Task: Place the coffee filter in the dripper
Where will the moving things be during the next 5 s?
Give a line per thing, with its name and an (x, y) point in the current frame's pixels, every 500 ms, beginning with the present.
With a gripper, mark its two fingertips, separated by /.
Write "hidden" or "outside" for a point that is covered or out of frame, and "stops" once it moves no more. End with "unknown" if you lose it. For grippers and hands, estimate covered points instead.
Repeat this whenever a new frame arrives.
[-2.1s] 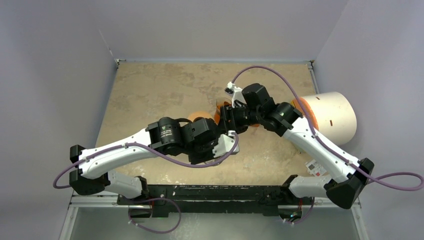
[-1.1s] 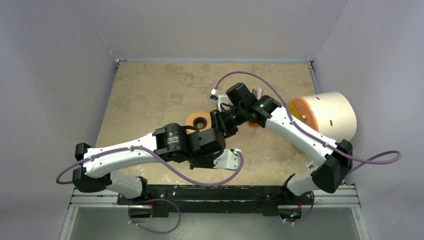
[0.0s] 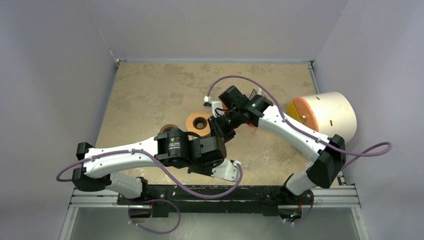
clear glass dripper: (215, 149) (215, 149) (213, 147) (217, 139) (217, 125) (211, 115) (199, 116) stops
robot's left gripper: (203, 164)/(203, 165) (204, 163)/(203, 165) (208, 150)/(206, 165) (202, 123)/(209, 141) (190, 111)/(204, 122) (184, 110)/(197, 112) (180, 114)/(187, 113) (185, 113)/(186, 113) (188, 115)/(189, 115) stops
robot's right gripper: (211, 148)/(213, 148) (212, 148)/(212, 148) (217, 145)/(217, 145) (225, 132)/(225, 132) (229, 117)/(229, 117) (220, 109)/(220, 109) (205, 107)/(205, 107) (204, 109)/(204, 109) (206, 112)/(206, 112) (206, 116)/(206, 116) (207, 116)/(207, 116)

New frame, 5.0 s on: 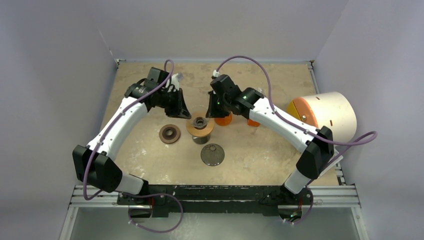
robot's left gripper: (189, 117)/(190, 116) (189, 118)/(189, 118) (189, 119)/(189, 119) (189, 120)/(190, 120) (190, 120)/(190, 120) (190, 120)/(191, 120) (190, 120)/(191, 120) (191, 124)/(194, 124) (188, 125)/(193, 124) (181, 123)/(190, 124) (182, 117)/(192, 118)
robot's right gripper: (207, 116)/(207, 116) (206, 118)/(206, 118) (206, 118)/(206, 118) (205, 119)/(205, 119) (205, 119)/(205, 119) (205, 120)/(205, 120) (205, 119)/(205, 119) (200, 122)/(203, 122) (199, 124)/(205, 123) (202, 121)/(210, 121) (212, 100)/(224, 99)

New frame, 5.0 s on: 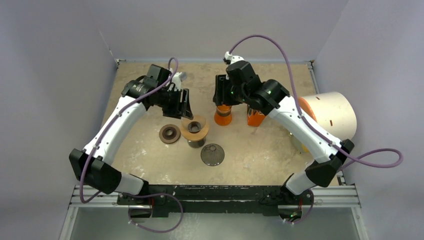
white paper coffee filter: hidden (258, 100) (258, 100) (258, 100) (258, 100) (258, 100) (258, 99) (257, 94) (255, 86) (237, 87) (210, 96)
robot's left gripper: (182, 117)/(192, 117) (178, 112)/(188, 115) (175, 117)/(185, 121) (174, 117)/(185, 121) (174, 117)/(184, 121) (174, 117)/(184, 121) (174, 117)/(184, 121) (173, 117)/(184, 121) (175, 118)/(185, 122) (184, 117)/(193, 121) (191, 119)/(193, 123)
robot's right gripper: (215, 99)/(226, 97) (249, 85)/(260, 84) (258, 87)/(267, 86) (258, 86)/(266, 87) (256, 87)/(263, 88) (259, 88)/(259, 88) (259, 88)/(259, 88) (260, 80)/(260, 80) (260, 72)/(260, 72) (245, 76)/(245, 76) (217, 87)/(217, 87)

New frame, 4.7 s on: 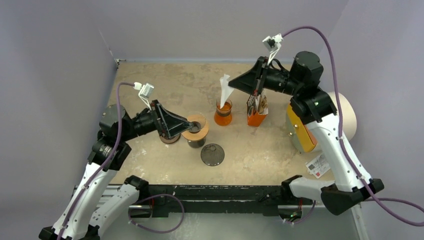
white paper coffee filter: (225, 90) (197, 101) (185, 107) (186, 108) (188, 105) (186, 109) (187, 114) (189, 119) (184, 111) (183, 111) (181, 111)
robot's left gripper: (187, 119)/(193, 123) (193, 119)/(192, 122) (192, 113)/(185, 119) (188, 116)/(184, 119) (190, 115)/(187, 118) (190, 116)/(190, 116) (192, 121)/(192, 122) (192, 125)/(192, 126) (183, 111)/(184, 111) (178, 103)/(179, 104) (178, 106)/(178, 107)
robot's right gripper: (230, 82)/(230, 82) (208, 93)/(208, 93) (199, 99)/(199, 99) (209, 99)/(209, 99) (206, 99)/(206, 99) (205, 103)/(205, 103) (215, 113)/(218, 102) (223, 117)/(231, 103) (215, 116)/(222, 104) (201, 110)/(208, 105) (194, 107)/(200, 108)

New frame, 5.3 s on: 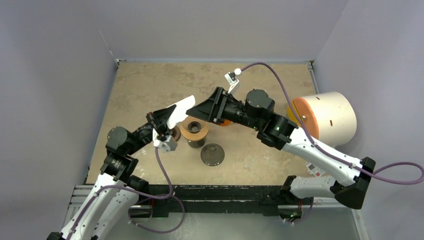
robot's right gripper: (187, 111)/(193, 113) (180, 117)/(186, 119) (181, 119)/(184, 120) (184, 120)/(185, 120) (183, 119)/(185, 120) (184, 122)/(188, 123) (202, 114)/(205, 115) (187, 121)/(191, 122) (185, 120)/(187, 121) (184, 117)/(186, 118) (181, 119)/(183, 120)

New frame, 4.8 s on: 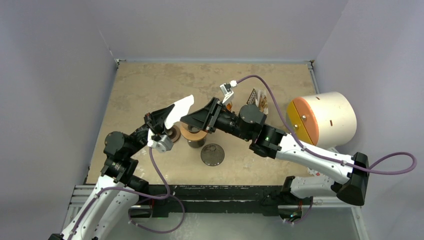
robot's left gripper: (175, 105)/(176, 105) (176, 105)/(176, 106) (176, 105)/(176, 106) (177, 105)/(177, 105) (179, 104)/(179, 105) (178, 108)/(179, 109) (176, 110)/(177, 110) (180, 113)/(180, 113) (187, 120)/(187, 121) (188, 123)/(188, 124) (188, 125)/(188, 126)

